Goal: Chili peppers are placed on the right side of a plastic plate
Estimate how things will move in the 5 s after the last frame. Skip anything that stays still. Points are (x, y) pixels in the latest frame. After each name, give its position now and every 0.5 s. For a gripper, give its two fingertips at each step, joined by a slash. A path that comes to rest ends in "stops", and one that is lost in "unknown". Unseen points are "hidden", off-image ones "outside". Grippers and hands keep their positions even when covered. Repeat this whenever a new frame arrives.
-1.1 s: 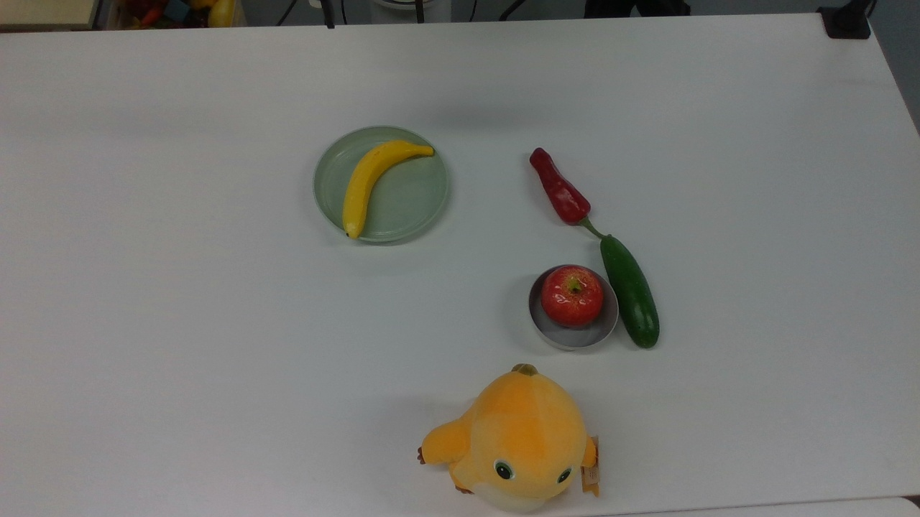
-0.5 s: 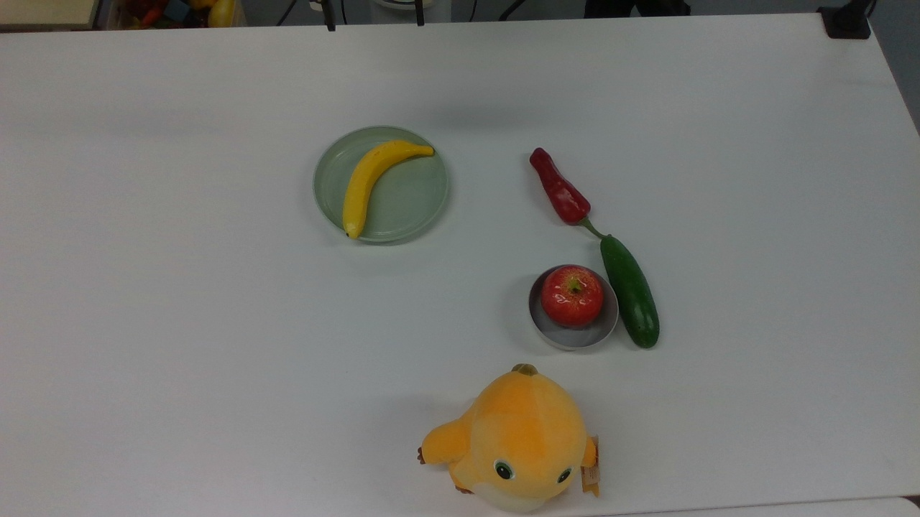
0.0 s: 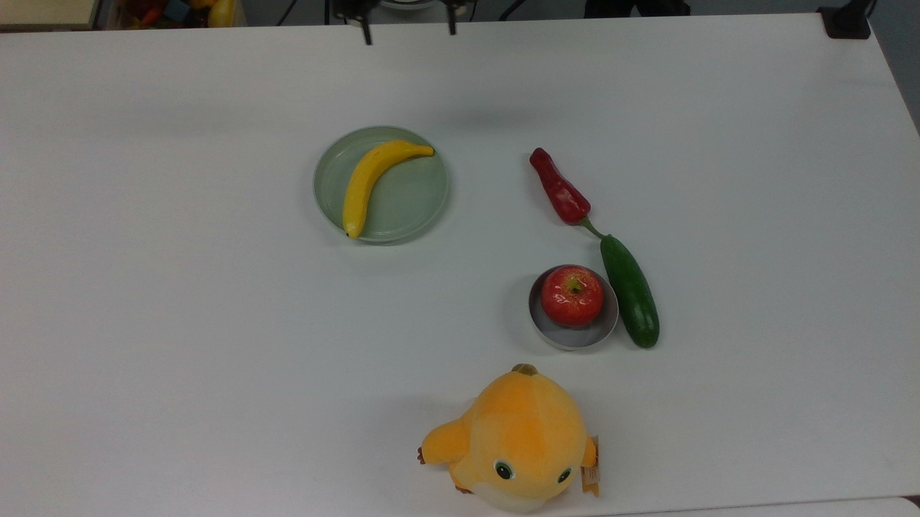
red chili pepper: (563, 192) (563, 192) (563, 192) (563, 192) (563, 192) (563, 196) (563, 193) (540, 178) (442, 142) (316, 133) (269, 170)
gripper: (371, 37)/(446, 28) (458, 83)/(523, 66) (482, 144)/(541, 124) (513, 168)/(569, 149) (528, 185)/(578, 169) (545, 183)/(565, 177) (546, 184)/(565, 178) (530, 165)/(552, 160) (420, 119)/(445, 115) (293, 114)/(318, 111) (256, 156)/(279, 154)

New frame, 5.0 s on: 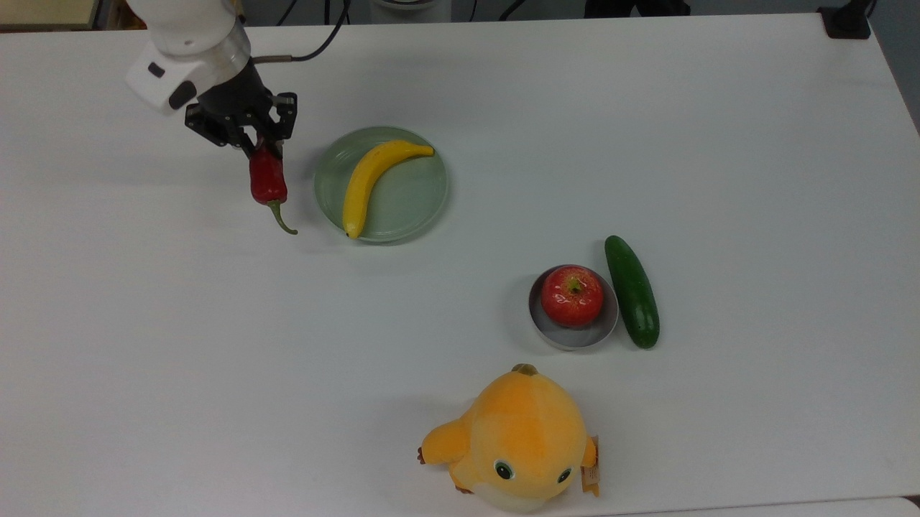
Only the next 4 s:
red chili pepper: (267, 171) (276, 190) stops
gripper: (256, 157)/(278, 154) (265, 178)/(285, 176) (244, 176)/(291, 172) (224, 147)/(287, 150) (226, 34)/(292, 47) outside/(392, 4) (369, 10)/(448, 12) (342, 27)/(423, 25) (341, 26)/(422, 25)

